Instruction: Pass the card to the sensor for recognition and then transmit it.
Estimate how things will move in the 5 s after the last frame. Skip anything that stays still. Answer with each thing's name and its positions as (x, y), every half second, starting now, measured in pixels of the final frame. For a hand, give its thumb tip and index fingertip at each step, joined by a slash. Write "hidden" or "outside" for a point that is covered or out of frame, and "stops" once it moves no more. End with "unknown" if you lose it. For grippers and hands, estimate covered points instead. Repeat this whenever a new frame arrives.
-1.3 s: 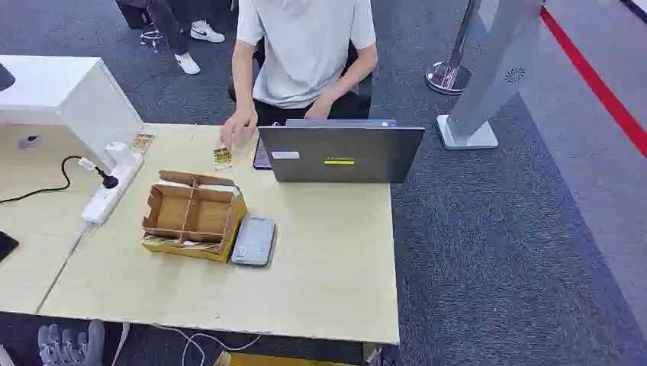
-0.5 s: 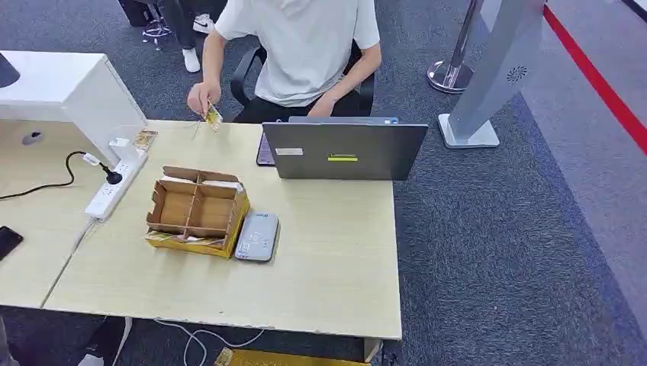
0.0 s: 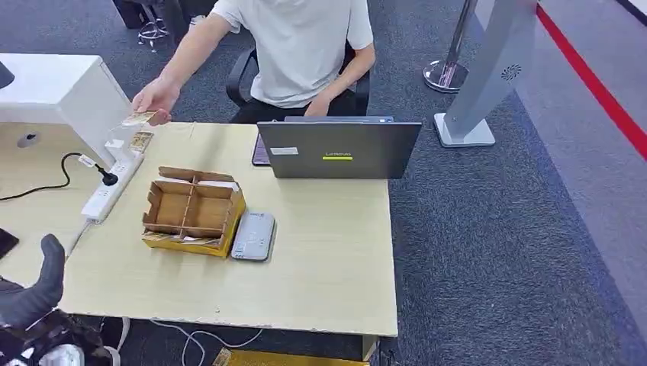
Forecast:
yellow printed card: (139, 118) (157, 120) (175, 121) (193, 116) (205, 88) (220, 116) (240, 204) (246, 223) (258, 217) (263, 223) (262, 225)
five-fingered robot hand: (50, 238)/(2, 280) (103, 199)/(69, 219) (156, 160)/(136, 157) (201, 123)/(193, 103) (206, 93)/(203, 80) (224, 121)/(223, 108) (244, 209)/(245, 197) (246, 228)/(248, 216) (257, 221)/(259, 209) (265, 227)/(267, 215) (263, 228)/(265, 216)
human hand on the left: (141, 109)/(134, 113) (159, 112)/(151, 117) (178, 115)/(168, 120) (202, 115)/(189, 121) (242, 109)/(228, 115) (241, 124)/(242, 130) stops
human hand on the right: (309, 108)/(305, 118) (306, 107)/(301, 117) (302, 105)/(297, 116) (300, 104)/(294, 115) (301, 104)/(295, 114) (301, 103)/(295, 113) (296, 100)/(293, 110) (322, 102)/(332, 110) (329, 101)/(340, 109) (330, 100)/(341, 108) (330, 105)/(343, 114)

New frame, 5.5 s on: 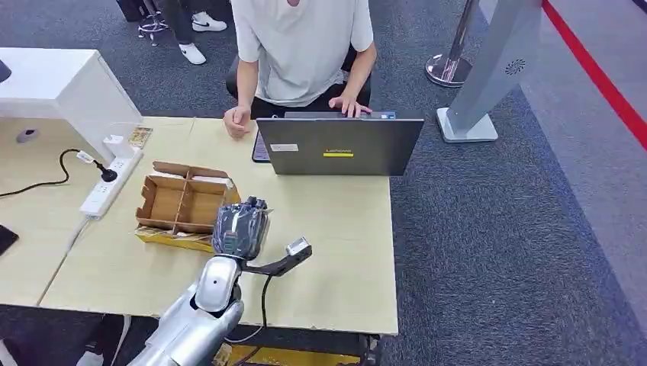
yellow printed card: (260, 211) (252, 117) hidden hidden hidden hidden (216, 154) stops
five-fingered robot hand: (261, 215)/(262, 204) (251, 122)/(251, 110) (251, 139)/(248, 107) (251, 155)/(246, 104) (236, 181)/(231, 124) (211, 212)/(208, 159) (187, 244)/(185, 193) (180, 257)/(180, 207) (184, 257)/(185, 207) stops
human hand on the left: (241, 123)/(246, 130) (224, 114)/(215, 121) (229, 116)/(219, 124) (234, 118)/(222, 126) (234, 125)/(223, 133) (231, 134)/(222, 143) (229, 144)/(221, 153) (236, 138)/(234, 147) (248, 125)/(252, 134) stops
human hand on the right: (331, 105)/(344, 113) (331, 104)/(344, 111) (329, 99)/(341, 108) (328, 95)/(338, 105) (325, 95)/(331, 106) (321, 99)/(323, 110) (316, 104)/(314, 113) stops

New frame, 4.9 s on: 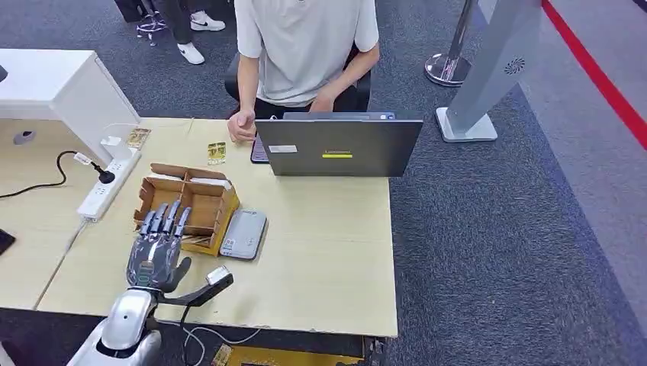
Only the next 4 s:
yellow printed card: (190, 240) (190, 240) (190, 241) (190, 242) (194, 225) (197, 147) (199, 91) (196, 120) (192, 150)
five-fingered robot hand: (188, 259)/(189, 208) (187, 254)/(188, 216) (186, 249)/(186, 224) (185, 245)/(185, 233) (186, 230)/(184, 217) (188, 145)/(186, 131) (189, 79)/(186, 59) (187, 86)/(182, 43) (185, 92)/(178, 27)
human hand on the left: (244, 124)/(253, 135) (242, 124)/(250, 135) (240, 124)/(247, 134) (239, 124)/(244, 133) (209, 133)/(218, 145) (208, 113)/(208, 125) (206, 100)/(199, 111) (200, 112)/(192, 120) (194, 125)/(186, 129)

